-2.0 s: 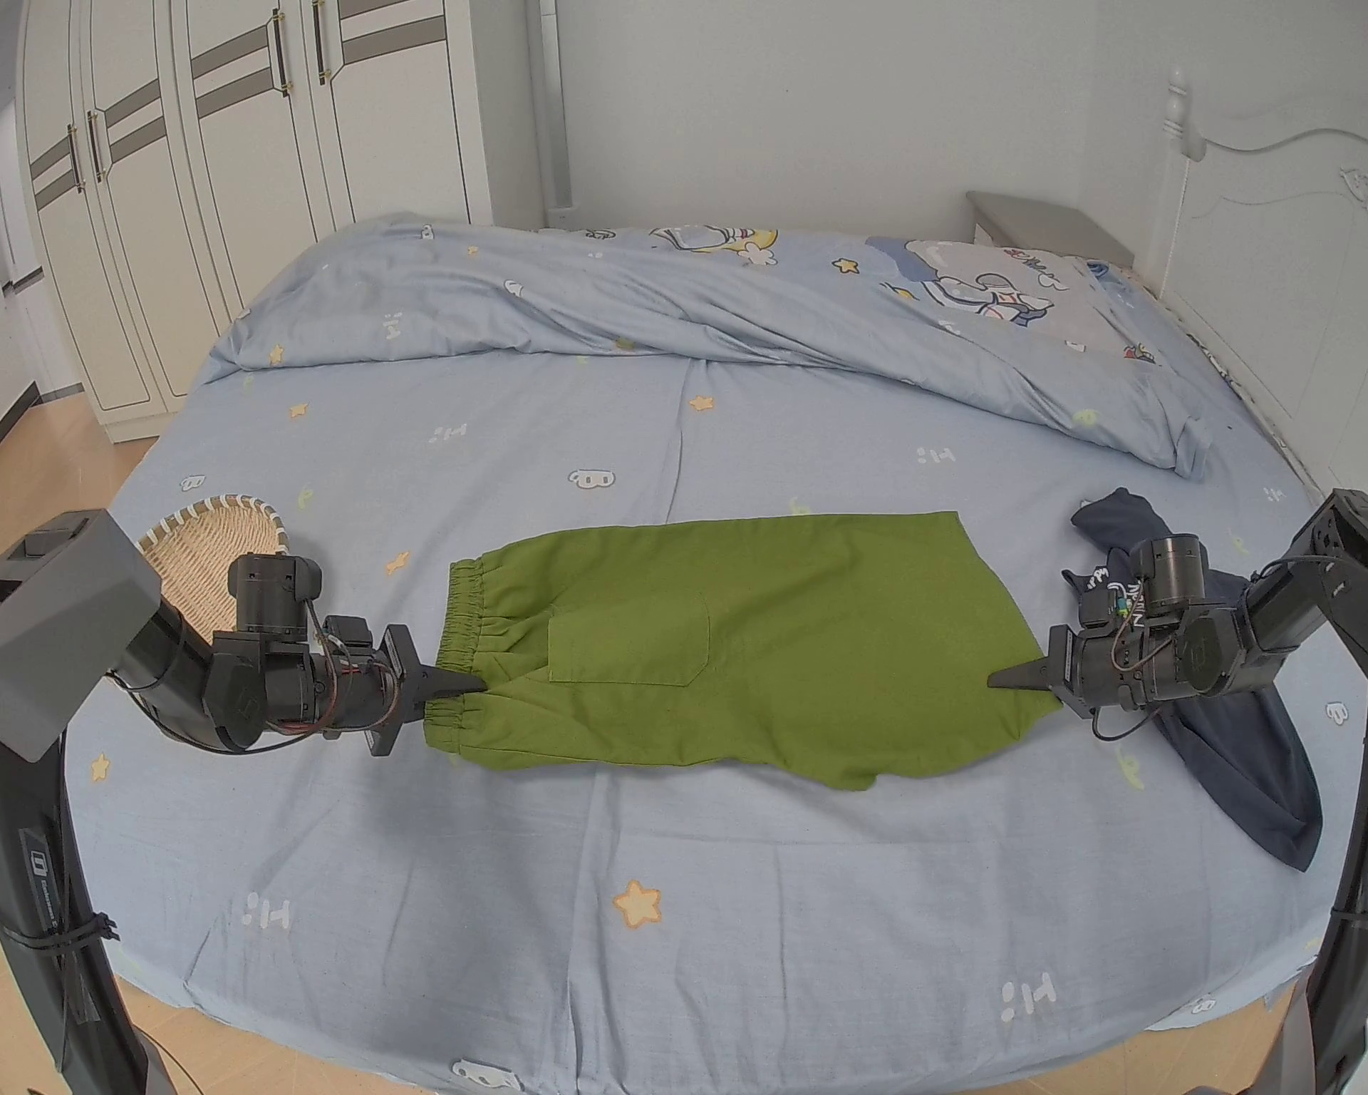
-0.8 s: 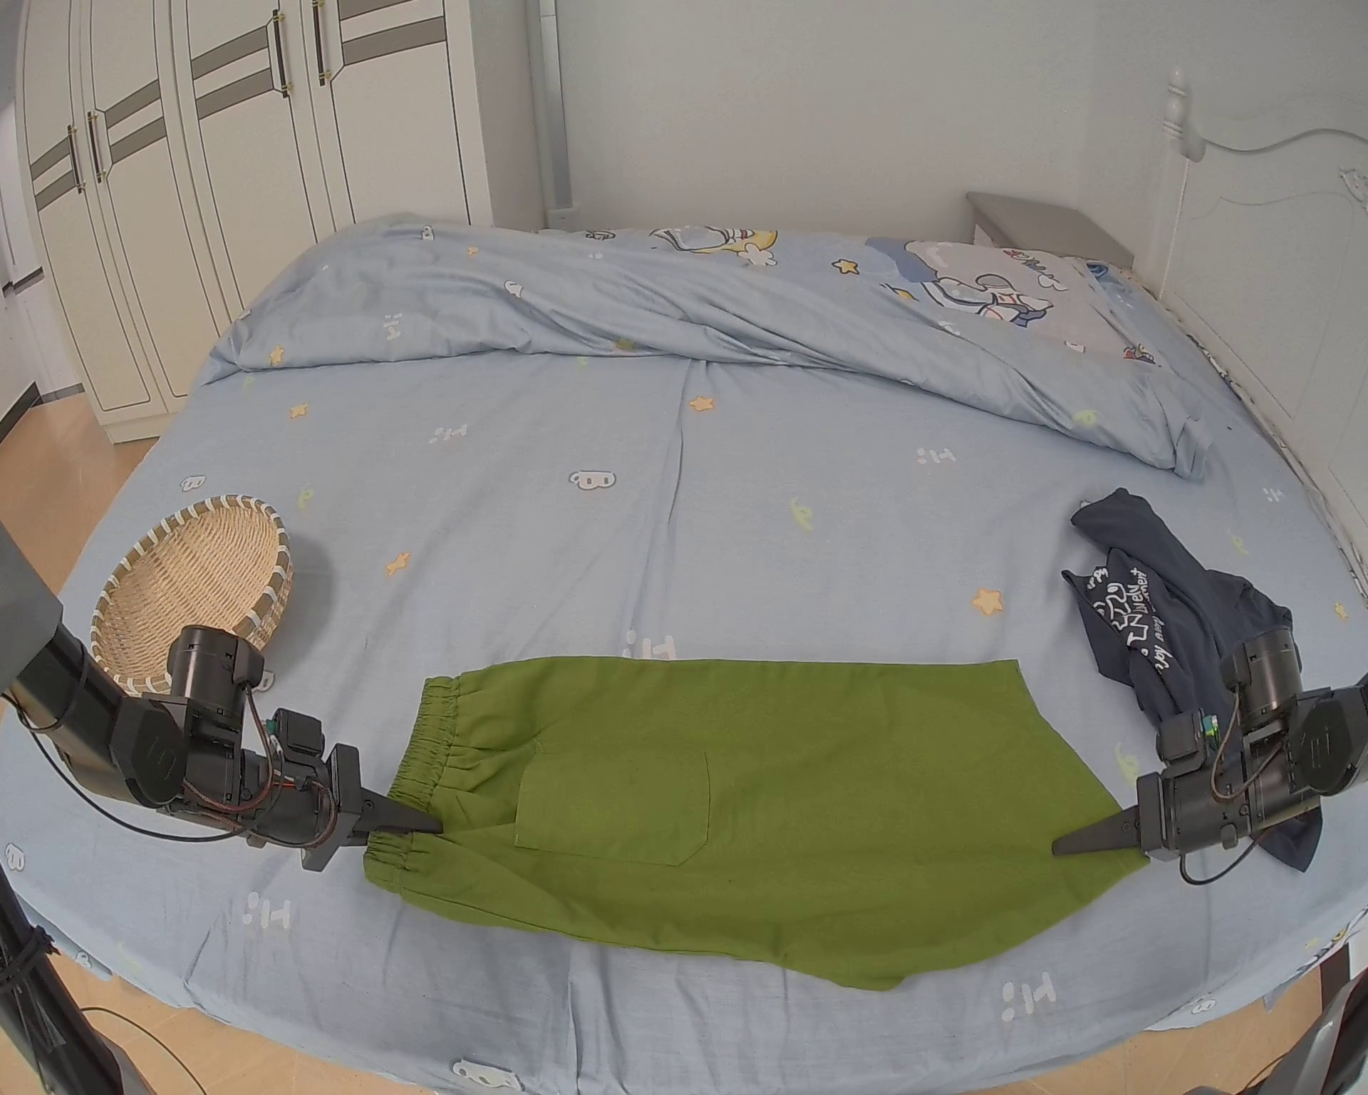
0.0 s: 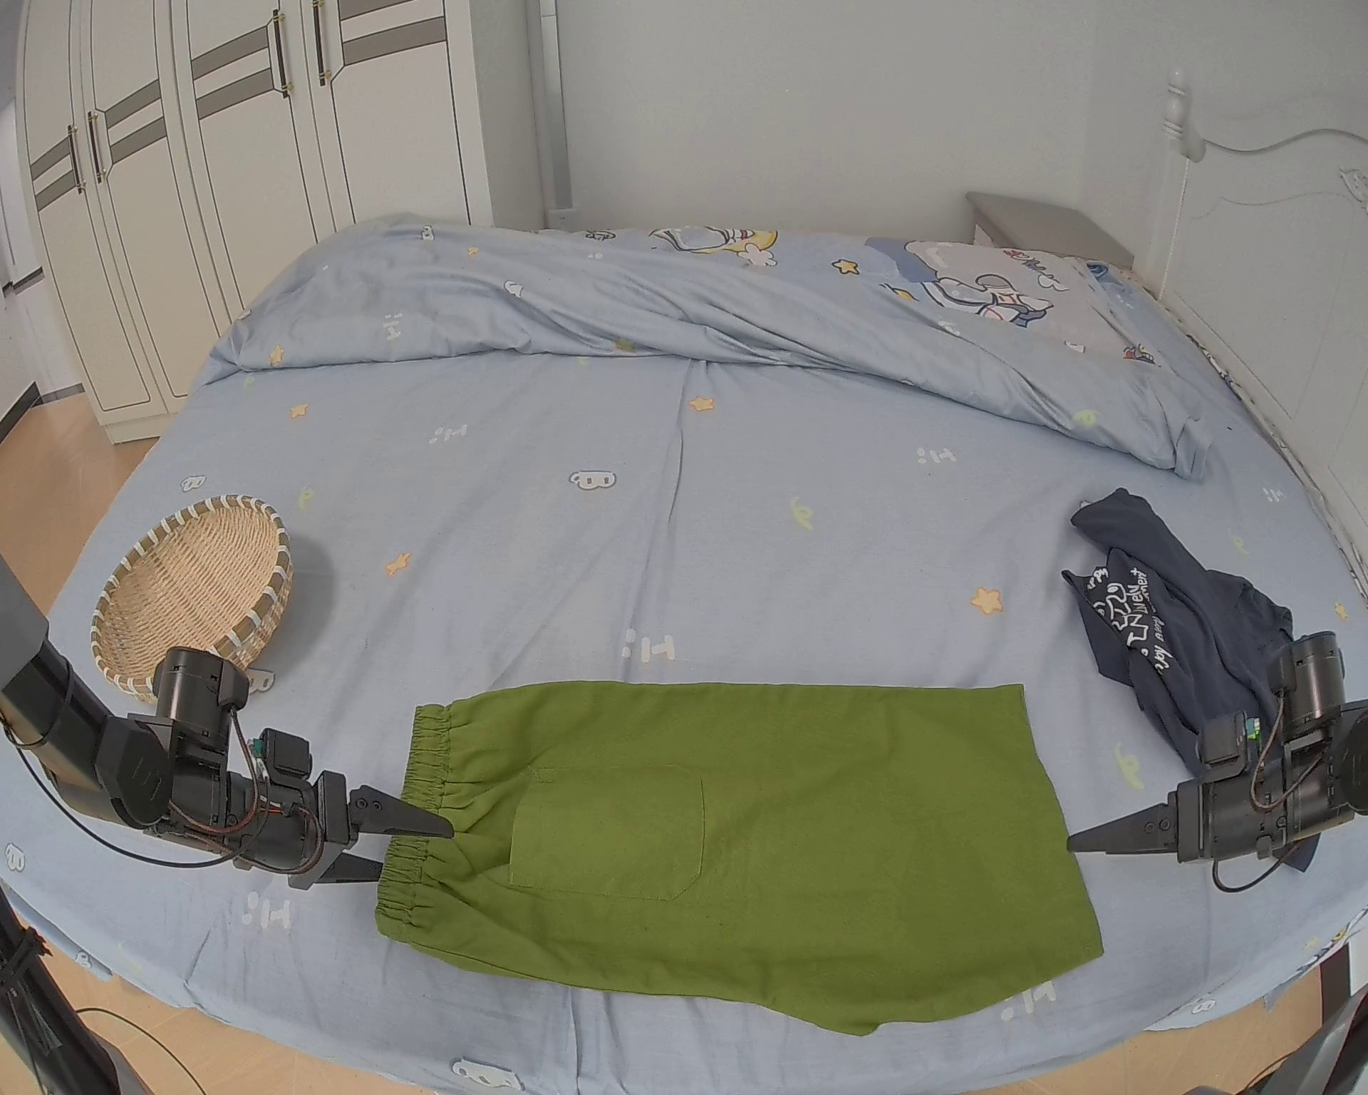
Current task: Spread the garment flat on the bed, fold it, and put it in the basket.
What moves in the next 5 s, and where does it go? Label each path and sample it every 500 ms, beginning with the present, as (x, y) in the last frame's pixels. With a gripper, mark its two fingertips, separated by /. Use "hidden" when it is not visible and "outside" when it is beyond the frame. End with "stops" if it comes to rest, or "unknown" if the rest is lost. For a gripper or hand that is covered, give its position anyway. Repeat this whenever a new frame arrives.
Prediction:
green shorts: (750, 843) (750, 843) (750, 843) (750, 843) (750, 843) (750, 843) (718, 831) (686, 819) (705, 808) (759, 812) (802, 824)
left gripper: (453, 830)/(410, 875) (453, 800)/(408, 843) (464, 811)/(417, 853) (466, 820)/(433, 850) (468, 829)/(450, 848) (470, 838)/(466, 845) (441, 790)/(436, 797) (411, 742)/(405, 749) (497, 689)/(489, 696) (653, 674)/(644, 683) (771, 688)/(762, 696)
right gripper: (1067, 841)/(1073, 847) (1159, 819)/(1189, 843) (1214, 868)/(1231, 894) outside outside outside outside (1330, 866)/(1367, 851) stops

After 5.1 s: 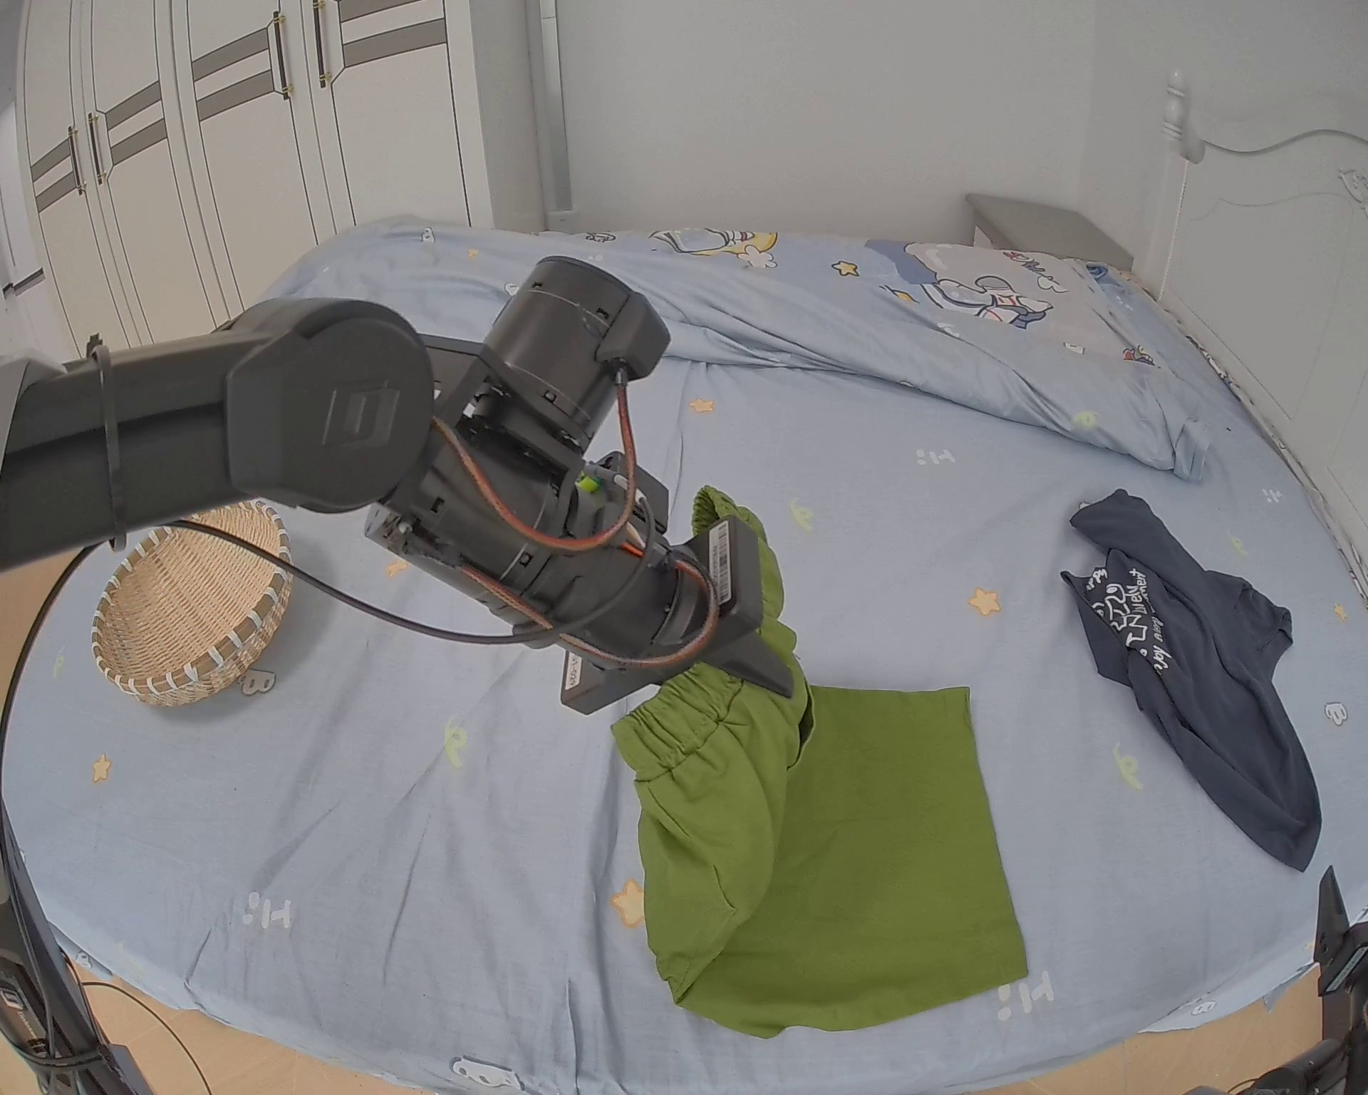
green shorts: (810, 826) (823, 834) (827, 840) (831, 845) (836, 851) (836, 851) (836, 851) (836, 851) (839, 851) (807, 846) (712, 804)
left gripper: (793, 689)/(784, 697) (836, 701)/(827, 710) (804, 712)/(762, 731) (772, 723)/(696, 753) (740, 734)/(631, 774) (732, 740)/(685, 748) (736, 815)/(692, 822) (795, 812)/(743, 828) (786, 830)/(761, 838) (746, 830)/(738, 834) (654, 772)/(648, 778)

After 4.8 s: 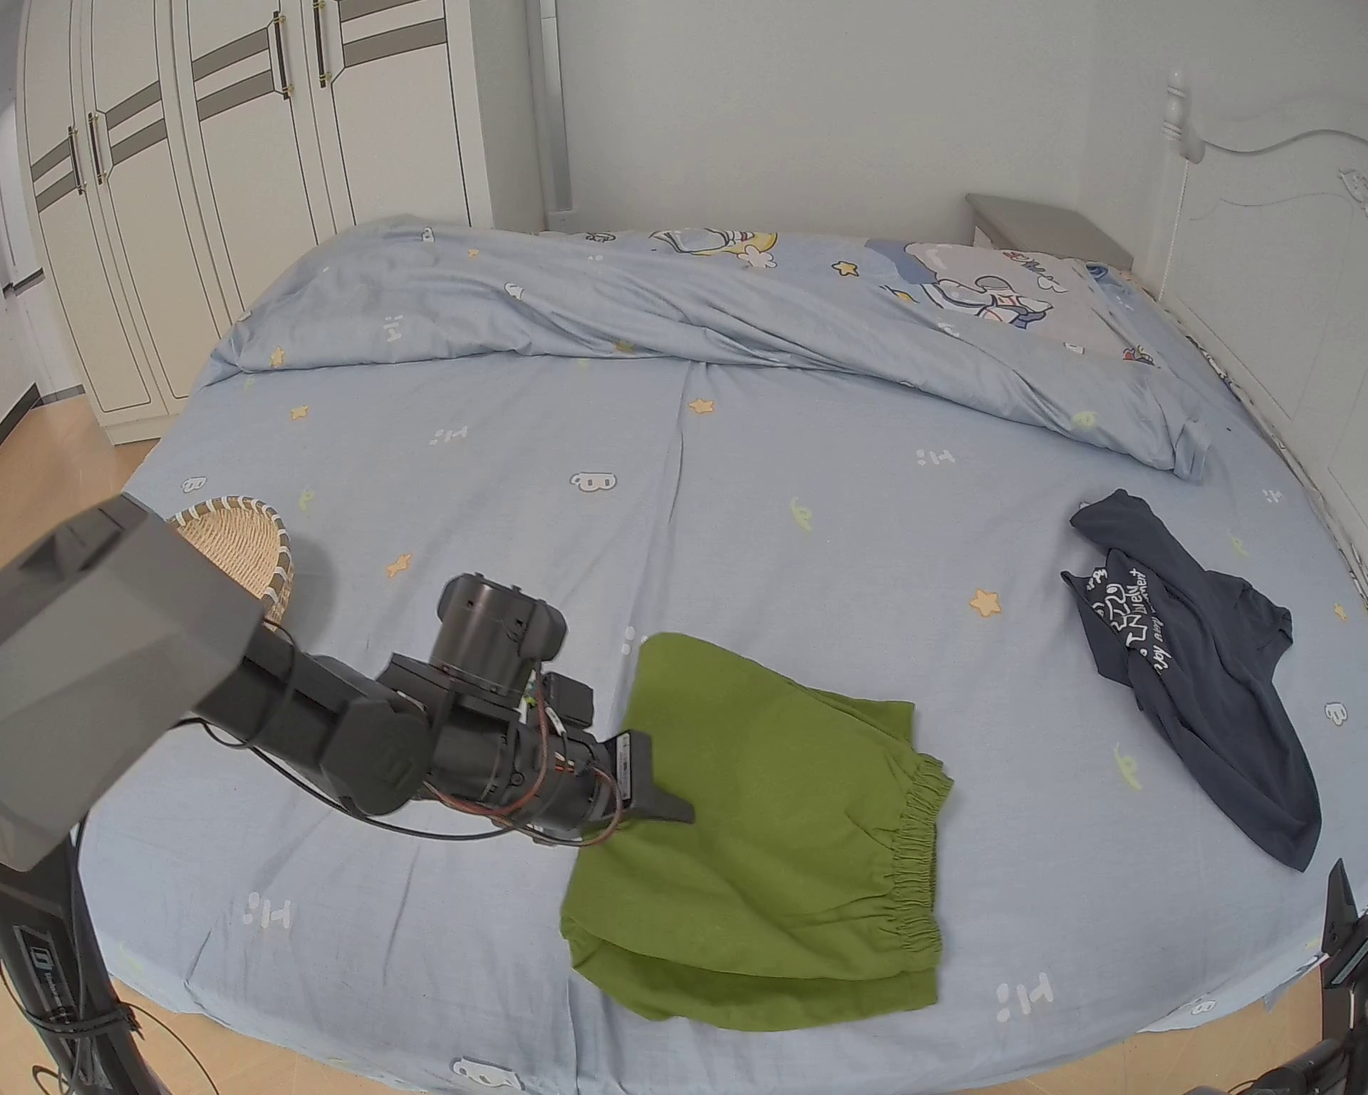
green shorts: (757, 838) (662, 782) (616, 755) (607, 748) (607, 752) (606, 750) (600, 696) (602, 589) (566, 522) (462, 534) (398, 557)
round wicker basket: (192, 599) (192, 599) (200, 603) (246, 606) (313, 609) (390, 612) (430, 620) stops
left gripper: (695, 815)/(688, 819) (623, 735)/(617, 741) (598, 697)/(591, 704) (594, 689)/(588, 695) (594, 689)/(588, 695) (594, 689)/(588, 695) (602, 623)/(596, 630) (603, 474)/(596, 480) (555, 381)/(549, 387) (447, 413)/(442, 419) (373, 469)/(369, 475)

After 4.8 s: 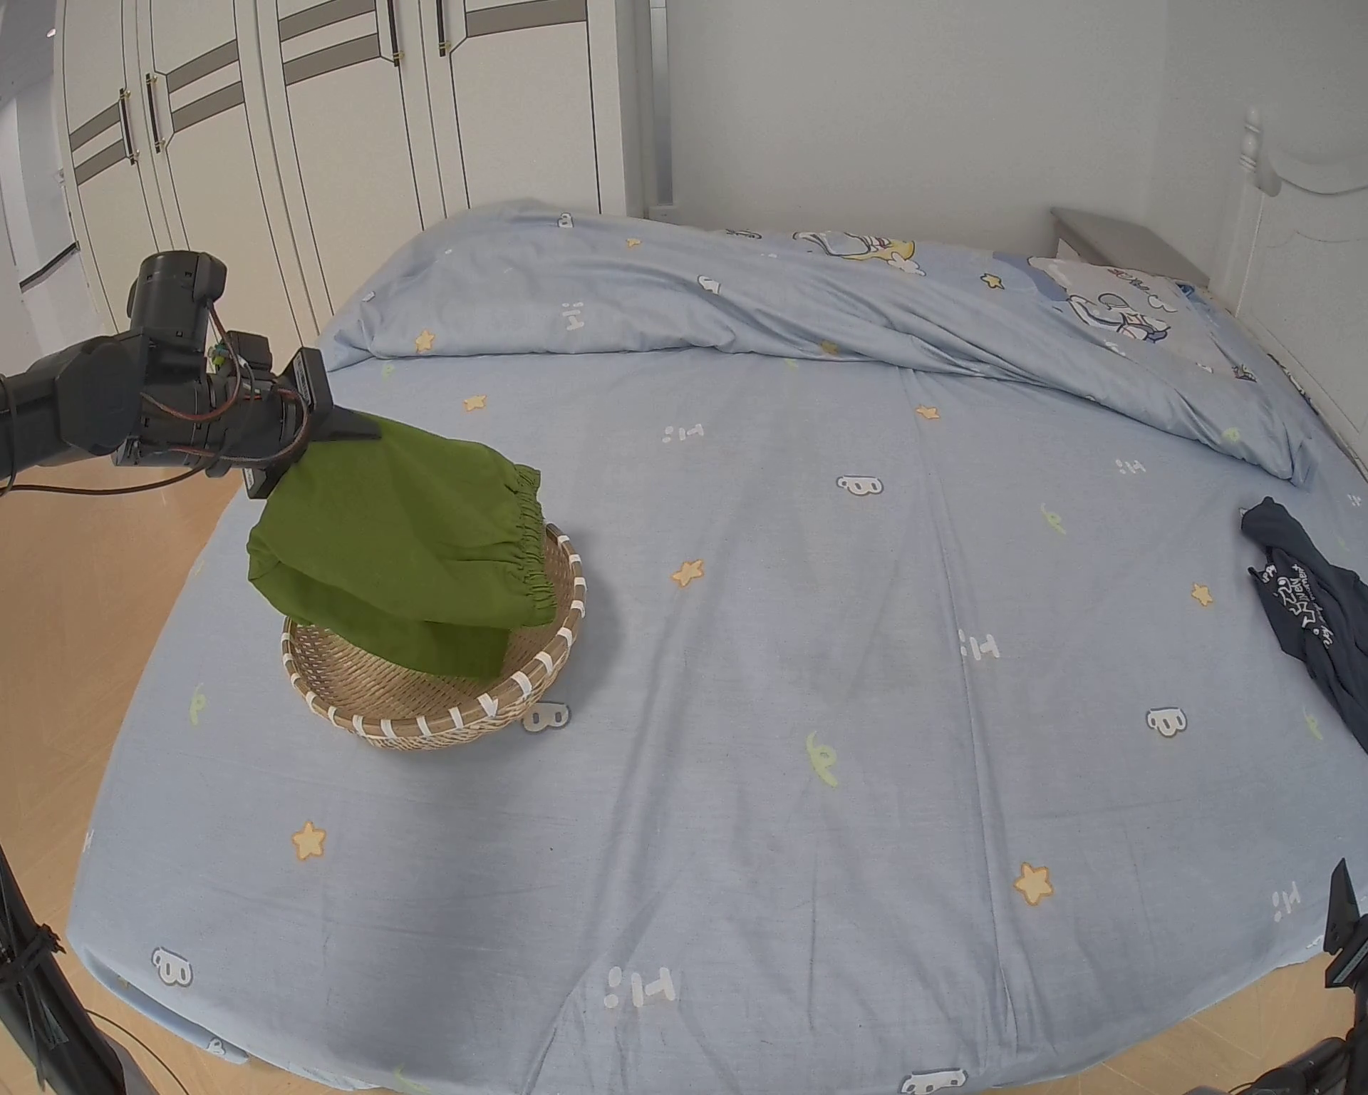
green shorts: (400, 541) (395, 581) (391, 597) (389, 599) (389, 599) (388, 600) (384, 607) stops
left gripper: (383, 432)/(378, 438) (359, 523)/(354, 530) (365, 547)/(326, 590) (339, 510)/(273, 581) (292, 417)/(224, 495) (367, 351)/(309, 451) (383, 460)/(325, 544) (395, 526)/(338, 602) (392, 419)/(338, 521) (227, 533)/(204, 597) (123, 849)/(193, 969)
right gripper: (1342, 860)/(1367, 845) (1342, 860)/(1367, 845) (1342, 860)/(1367, 845) (1342, 860)/(1367, 845) (1343, 859)/(1367, 845) (1344, 858)/(1367, 845) (1344, 858)/(1367, 845) (1337, 861)/(1367, 848) (1302, 880)/(1367, 863) (1261, 917)/(1342, 878) (1254, 928)/(1338, 878)

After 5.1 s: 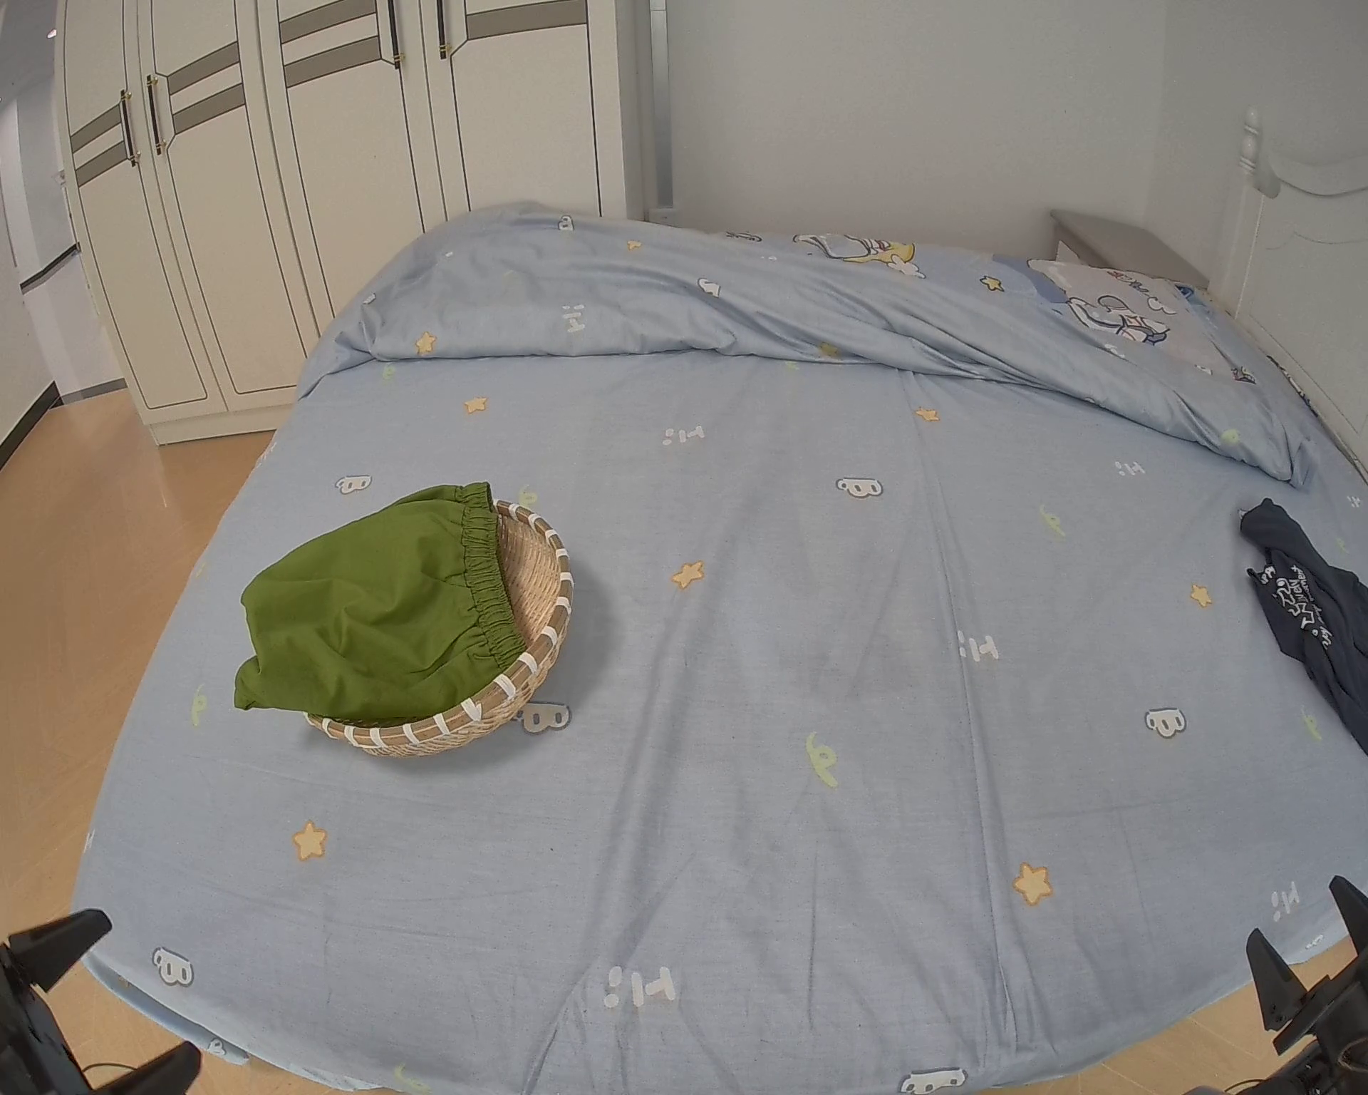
green shorts: (380, 612) (380, 612) (380, 612) (380, 612) (380, 612) (355, 611) (312, 610) (269, 610) (226, 611) (182, 613) (170, 617)
round wicker basket: (425, 624) (425, 624) (425, 624) (425, 624) (425, 624) (399, 624) (354, 623) (309, 623) (261, 624) (214, 626) (202, 630)
left gripper: (107, 920)/(199, 1056) (83, 917)/(182, 1011) (60, 915)/(165, 965) (64, 920)/(169, 972) (69, 924)/(173, 979) stops

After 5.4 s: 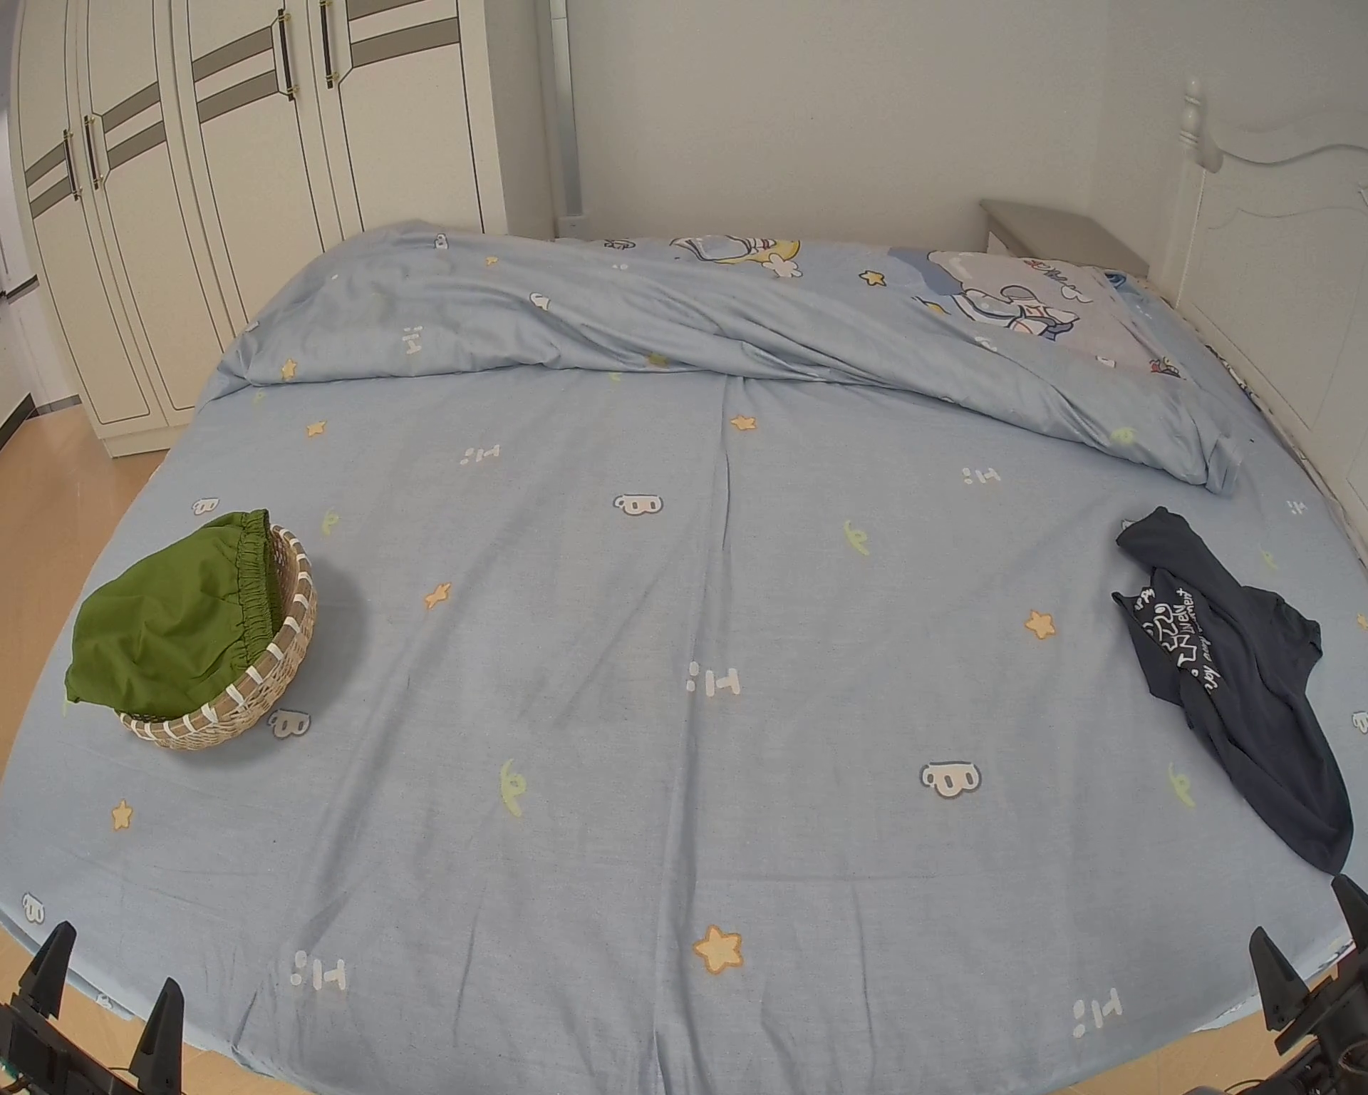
green shorts: (177, 620) (192, 586) (205, 558) (216, 562) (227, 565) (237, 569) (248, 572) (259, 576) stops
round wicker basket: (212, 635) (224, 599) (239, 575) (249, 578) (259, 581) (269, 584) (279, 586) (289, 589) stops

